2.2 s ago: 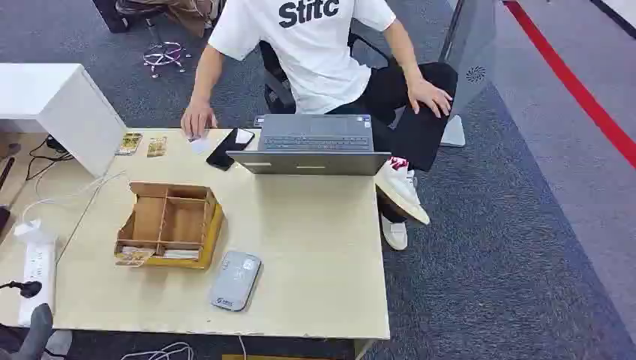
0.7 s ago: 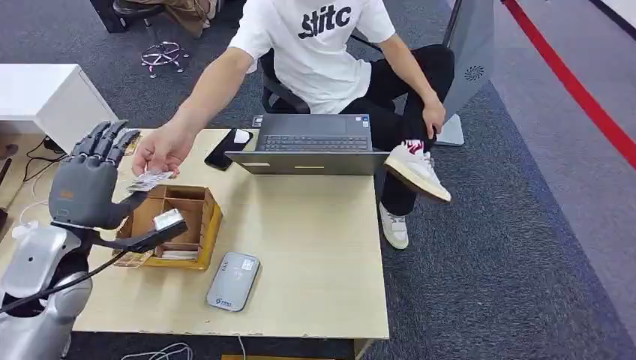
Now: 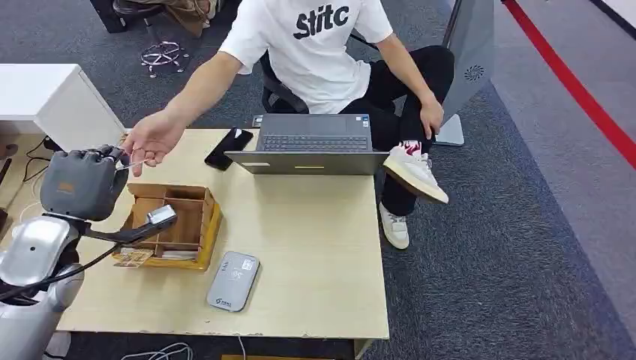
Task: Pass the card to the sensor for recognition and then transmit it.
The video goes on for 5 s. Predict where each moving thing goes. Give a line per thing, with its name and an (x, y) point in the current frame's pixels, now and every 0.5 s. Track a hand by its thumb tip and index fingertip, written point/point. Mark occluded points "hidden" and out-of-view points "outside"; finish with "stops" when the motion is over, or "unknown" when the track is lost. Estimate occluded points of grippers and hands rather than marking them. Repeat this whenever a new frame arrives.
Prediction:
white card: (132, 165) (158, 208) (186, 276) (204, 300) (208, 298) (212, 297) (212, 287) (195, 248) (178, 208) (166, 173) (172, 161)
grey robot hand: (125, 169)/(124, 156) (152, 213)/(155, 202) (182, 278)/(185, 269) (200, 302)/(203, 291) (204, 301)/(207, 289) (207, 299)/(211, 288) (207, 290)/(211, 279) (192, 251)/(193, 239) (176, 212)/(175, 200) (165, 187)/(163, 169) (174, 219)/(171, 175)
human hand on the left: (137, 162)/(136, 175) (212, 127)/(208, 134) (220, 133)/(215, 140) (218, 130)/(214, 137) (218, 131)/(214, 138) (218, 131)/(214, 138) (215, 134)/(211, 141) (203, 146)/(197, 152) (191, 159)/(184, 164) (183, 166)/(174, 170) (187, 150)/(179, 153)
human hand on the right: (422, 126)/(429, 139) (409, 131)/(415, 144) (401, 124)/(410, 137) (401, 124)/(410, 137) (401, 124)/(410, 137) (401, 124)/(410, 137) (402, 124)/(411, 137) (403, 120)/(413, 134) (404, 117)/(415, 131) (405, 115)/(416, 129) (401, 118)/(411, 132)

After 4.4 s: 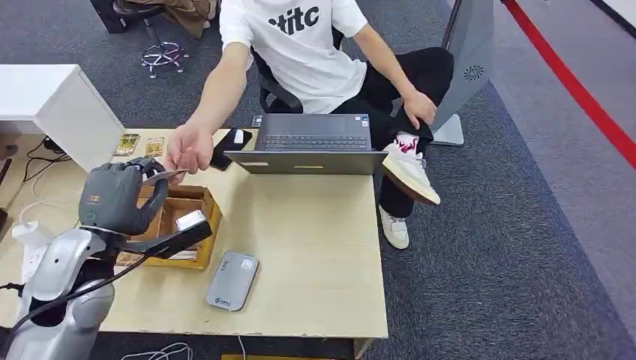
white card: (165, 176) (170, 163) (176, 150) stops
grey card reader: (235, 280) (235, 280) (235, 280) (232, 284) (229, 288) (221, 294) stops
yellow patterned card: (133, 257) hidden hidden hidden hidden hidden hidden hidden (150, 202) (148, 188) (146, 171)
grey robot hand: (163, 180)/(161, 168) (172, 213)/(169, 174) (182, 246)/(178, 179) (168, 267)/(171, 205) (159, 283)/(168, 225) (168, 280)/(176, 223) (170, 271)/(176, 231) (168, 257)/(171, 246) (156, 213)/(158, 203) (146, 193)/(147, 182) (117, 200)/(117, 193)
human hand on the left: (182, 169)/(173, 173) (186, 153)/(178, 157) (190, 137)/(184, 140) (222, 197)/(218, 206) (249, 245)/(245, 258) (251, 239)/(242, 256) (239, 205)/(231, 220) (219, 152)/(215, 163) (187, 145)/(176, 155) (157, 159)/(148, 163) (141, 164)/(134, 165)
human hand on the right: (405, 114)/(417, 128) (402, 117)/(412, 131) (399, 120)/(407, 134) (396, 123)/(406, 136) (395, 124)/(404, 138) (395, 125)/(404, 139) (396, 123)/(405, 137) stops

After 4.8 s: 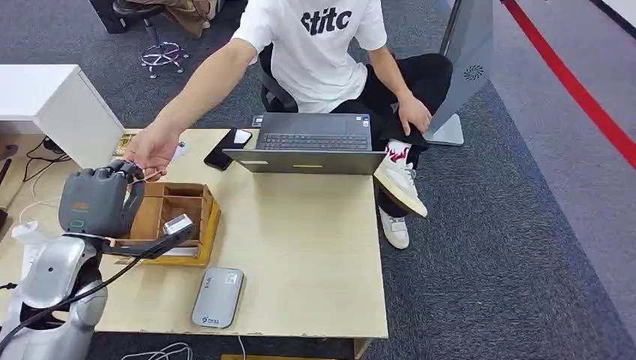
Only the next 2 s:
yellow patterned card: (146, 177) (145, 161) (144, 146) (151, 143) (160, 139)
grey robot hand: (139, 184)/(140, 173) (83, 225)/(82, 223) (27, 266)/(23, 273) outside outside
human hand on the left: (139, 171)/(132, 171) (143, 152)/(136, 157) (147, 134)/(140, 142) (159, 132)/(150, 141) (166, 133)/(157, 138)

